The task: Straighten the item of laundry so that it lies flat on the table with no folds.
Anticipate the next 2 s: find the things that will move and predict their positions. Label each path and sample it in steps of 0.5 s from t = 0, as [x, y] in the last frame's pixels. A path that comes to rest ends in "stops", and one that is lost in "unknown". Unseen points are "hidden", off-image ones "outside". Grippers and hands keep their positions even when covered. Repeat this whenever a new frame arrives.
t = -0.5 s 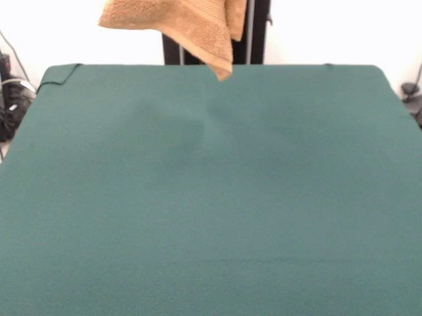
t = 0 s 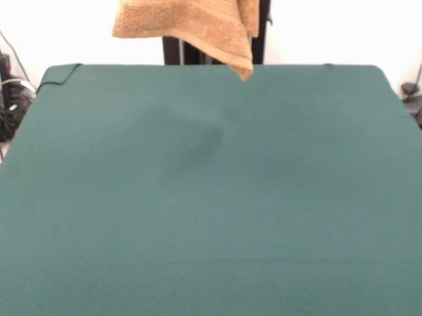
orange towel: [200, 21] [163, 21] [157, 23] [163, 25] [141, 24]

